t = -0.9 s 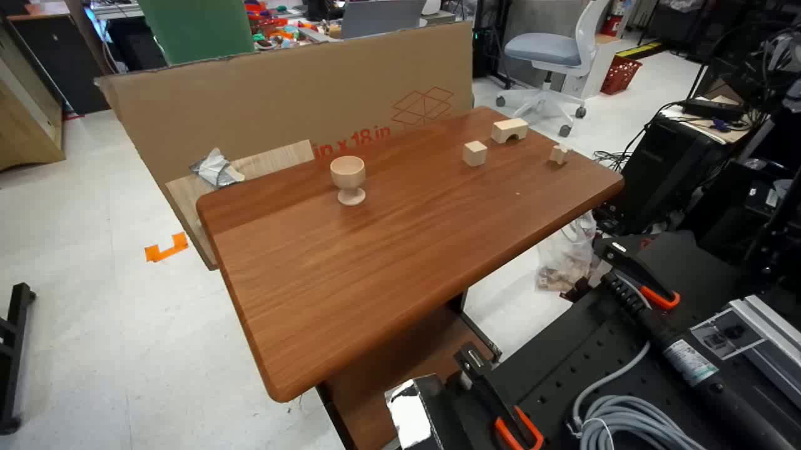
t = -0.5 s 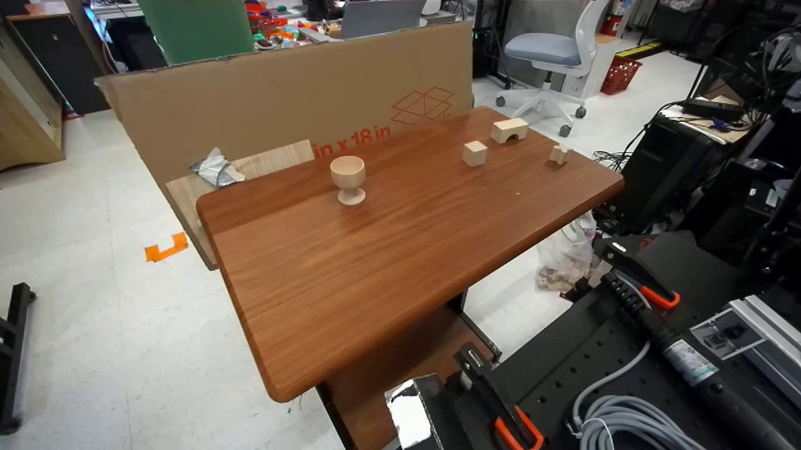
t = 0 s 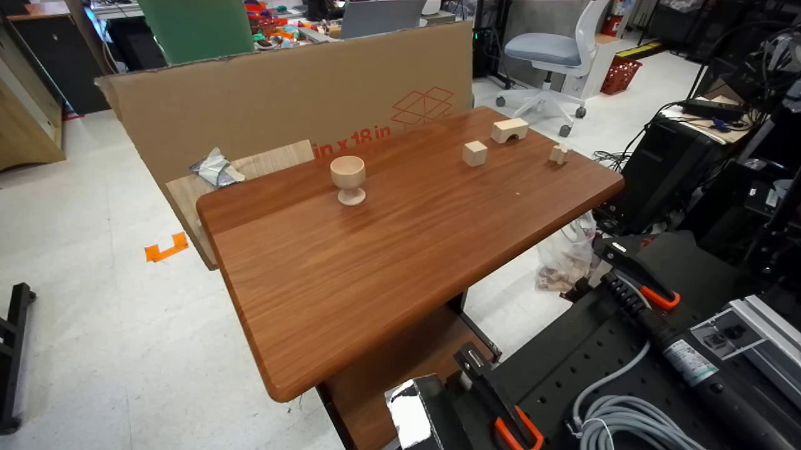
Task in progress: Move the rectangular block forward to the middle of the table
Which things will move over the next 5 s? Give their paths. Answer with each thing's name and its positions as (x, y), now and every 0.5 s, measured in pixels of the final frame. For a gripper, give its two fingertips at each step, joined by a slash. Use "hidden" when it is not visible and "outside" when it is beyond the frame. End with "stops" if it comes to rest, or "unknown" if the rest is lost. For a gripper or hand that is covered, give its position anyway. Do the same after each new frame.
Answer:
wooden arch block: (509, 130) (509, 130) (509, 130) (509, 130) (509, 130) (509, 130) (509, 130) (509, 130) (507, 130) (497, 106) (496, 130)
gripper: outside (776, 4)/(708, 19) (671, 20)/(612, 28) (622, 55)/(575, 62) (581, 96)/(540, 105) (559, 113)/(520, 121) (541, 120)/(504, 128) (534, 131)/(499, 140) (521, 136)/(497, 144) (507, 111)/(484, 121) (508, 127)/(487, 139)

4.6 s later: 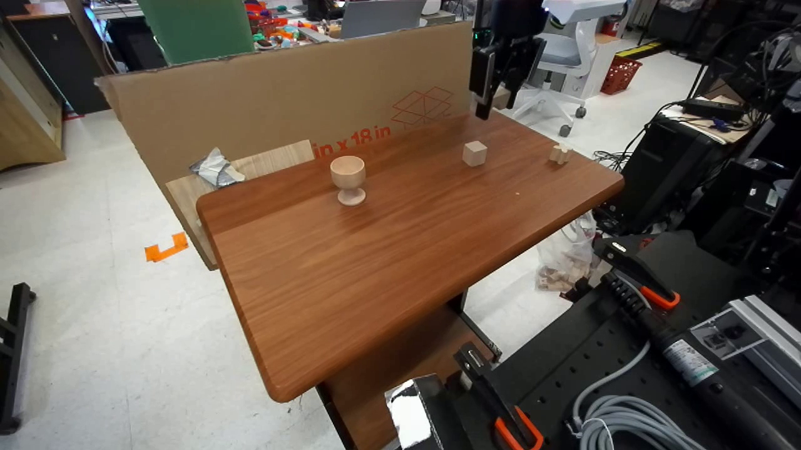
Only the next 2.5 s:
wooden arch block: (494, 100) (496, 137) (498, 174) (492, 204) stops
gripper: (506, 109)/(483, 119) (509, 135)/(489, 148) (519, 179)/(499, 195) (511, 210)/(483, 227) (515, 208)/(474, 230) (513, 145)/(463, 165)

